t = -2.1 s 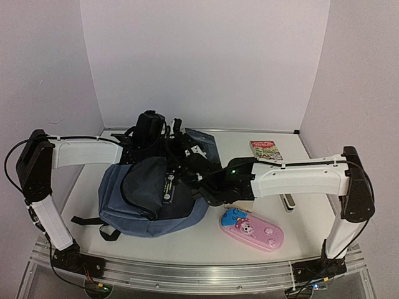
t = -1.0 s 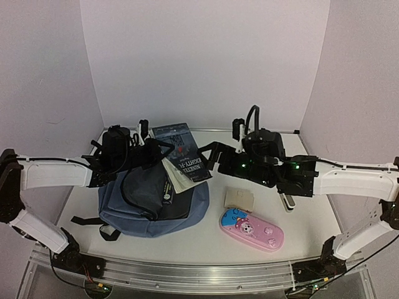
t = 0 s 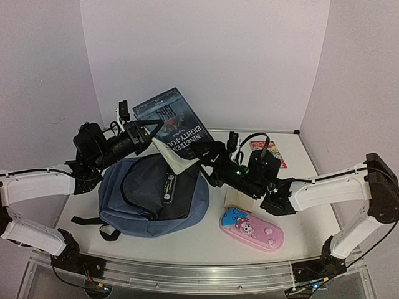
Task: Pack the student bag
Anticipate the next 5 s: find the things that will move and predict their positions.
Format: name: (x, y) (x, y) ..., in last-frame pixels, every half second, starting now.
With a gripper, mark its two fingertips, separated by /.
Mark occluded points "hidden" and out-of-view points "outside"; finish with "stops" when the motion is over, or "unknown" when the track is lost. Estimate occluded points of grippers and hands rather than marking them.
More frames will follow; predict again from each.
dark Nineteen Eighty-Four book: (173, 129) (189, 131) (207, 134) (224, 137) (236, 138) (235, 138) (233, 138) (229, 145) (216, 162) (199, 177) (181, 176)
robot's left gripper: (161, 123)/(161, 121) (161, 120)/(161, 117) (165, 138)/(171, 126) (132, 164)/(145, 147) (115, 186)/(129, 169) (123, 193)/(134, 176) (129, 191)/(138, 177) (132, 171)/(134, 169) (133, 150)/(133, 150) (137, 143)/(137, 143) (135, 144)/(135, 144)
robot's right gripper: (190, 146)/(196, 163) (192, 139)/(194, 144) (198, 145)/(199, 147) (238, 139)/(241, 141) (245, 144)/(247, 146) (249, 141)/(251, 142) (250, 140)/(251, 142) (246, 147)/(247, 149) (230, 165)/(232, 167) (214, 171)/(215, 173) (194, 177)/(196, 179)

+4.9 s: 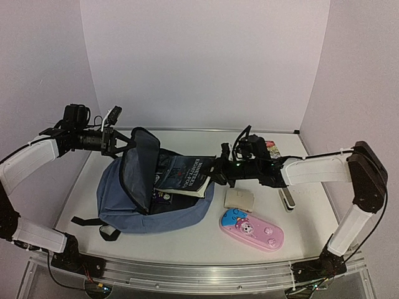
blue backpack: (152, 189) (150, 188) (143, 189) (140, 192) (159, 194) (167, 193) (167, 194) (163, 195) (151, 199) stops
dark Nineteen Eighty-Four book: (185, 176) (165, 178) (153, 179) (153, 182) (187, 180) (199, 177) (189, 180) (174, 185) (155, 189) (147, 195) (152, 197)
robot's left gripper: (135, 144)/(135, 144) (135, 144)/(135, 144) (135, 143)/(136, 143) (137, 144)/(137, 144) (169, 147)/(169, 147) (169, 151)/(169, 151) (160, 152)/(160, 152) (160, 153)/(160, 153) (162, 155)/(162, 155) (162, 155)/(162, 155) (154, 148)/(154, 148)
robot's right gripper: (200, 172)/(202, 174) (182, 177)/(184, 179) (166, 177)/(169, 178) (164, 184)/(166, 185) (202, 182)/(205, 183) (216, 175)/(219, 176) (204, 172)/(207, 174) (189, 182)/(191, 183) (167, 185)/(169, 186) (160, 193)/(162, 194) (168, 178)/(179, 180)

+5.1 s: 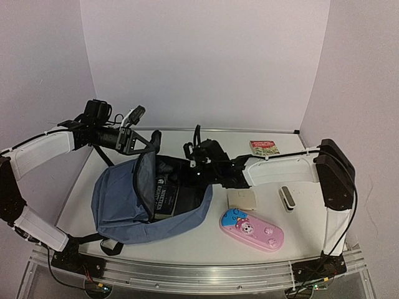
blue backpack: (150, 198) (150, 197) (151, 196) (155, 195) (176, 197) (175, 200) stops
dark Nineteen Eighty-Four book: (153, 197) (152, 197) (151, 197) (154, 198) (175, 198) stops
pink pencil case: (252, 230) (252, 230) (252, 230) (253, 230) (262, 232) stops
beige wallet: (242, 199) (242, 199) (242, 199) (243, 199) (250, 198) stops
robot's left gripper: (154, 148)/(154, 148) (154, 148)/(154, 148) (156, 150)/(156, 150) (146, 149)/(146, 149) (133, 184)/(133, 184) (131, 194)/(138, 188) (106, 158)/(121, 146) (90, 152)/(107, 142) (85, 153)/(103, 146) (87, 157)/(104, 150) (121, 162)/(134, 155)
robot's right gripper: (169, 179)/(179, 181) (172, 198)/(180, 199) (163, 197)/(171, 198) (189, 190)/(203, 191) (213, 180)/(229, 181) (205, 142)/(228, 146) (248, 134)/(271, 138) (257, 158)/(277, 157) (257, 165)/(275, 163) (262, 161)/(263, 161) (258, 160)/(258, 161)

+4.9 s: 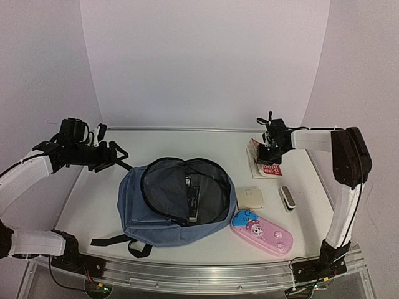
red Treehouse book: (263, 159) (250, 157) (249, 149) (242, 145) (229, 158) (222, 167) (218, 173) (205, 174) (195, 176) (188, 197) (190, 205)
robot's left gripper: (114, 161)/(126, 155) (169, 156)/(181, 147) (214, 152)/(224, 143) (232, 149)/(242, 139) (226, 160)/(238, 150) (217, 168)/(229, 160) (213, 173)/(216, 171) (200, 169)/(203, 167) (187, 176)/(188, 175) (184, 193)/(185, 193) (186, 201)/(186, 201)
robot's right gripper: (258, 162)/(258, 162) (260, 156)/(260, 156) (261, 146)/(261, 147) (250, 147)/(250, 147) (232, 160)/(233, 161) (219, 172)/(220, 172) (207, 182)/(214, 181) (206, 160)/(230, 158) (213, 146)/(227, 146) (201, 173)/(205, 173) (195, 185)/(196, 185)

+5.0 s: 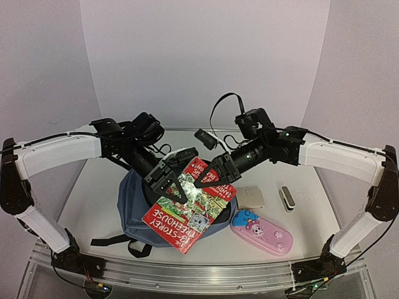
red Treehouse book: (190, 205) (201, 178) (222, 165) (242, 154) (237, 155) (228, 163) (217, 173) (205, 183) (195, 189) (185, 194) (177, 195)
robot's left gripper: (186, 201)/(186, 201) (166, 167)/(177, 170) (129, 175)/(144, 163) (141, 186)/(151, 170) (153, 188)/(157, 180) (155, 170)/(155, 169) (154, 168)/(154, 168) (154, 168)/(154, 168) (154, 167)/(154, 167) (153, 167)/(153, 167) (151, 166)/(151, 166)
robot's right gripper: (195, 185)/(196, 185) (204, 165)/(206, 165) (251, 138)/(253, 139) (254, 143)/(256, 144) (253, 141)/(255, 143) (248, 147)/(250, 148) (228, 164)/(230, 165) (209, 174)/(211, 175) (188, 180)/(194, 183) (196, 186)/(208, 189) (190, 192)/(199, 194)

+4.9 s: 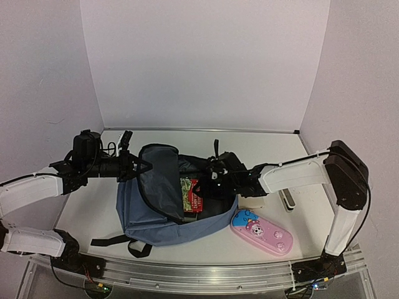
blue backpack: (175, 197) (174, 198) (174, 199) (170, 197) (163, 196) stops
dark Nineteen Eighty-Four book: (175, 201) (175, 201) (175, 201) (169, 199) (163, 198) stops
red Treehouse book: (178, 195) (170, 197) (171, 197) (165, 195) (160, 194) stops
pink pencil case: (262, 232) (262, 232) (262, 232) (262, 232) (262, 232) (262, 232) (262, 232) (269, 229) (250, 211) (235, 173) (209, 178)
robot's left gripper: (151, 166)/(151, 166) (149, 169)/(149, 169) (146, 184)/(146, 184) (137, 186)/(137, 186) (131, 183)/(136, 177) (117, 161)/(129, 148) (116, 161)/(129, 148) (116, 162)/(129, 148) (121, 163)/(131, 151) (152, 170)/(162, 157) (175, 160)/(183, 142)
robot's right gripper: (193, 191)/(202, 193) (182, 195)/(192, 196) (192, 161)/(214, 163) (232, 181)/(253, 186) (247, 205)/(267, 213) (233, 242)/(260, 237) (246, 245)/(269, 236) (256, 237)/(263, 233) (243, 220)/(248, 219) (233, 175)/(238, 174) (212, 183)/(217, 180)

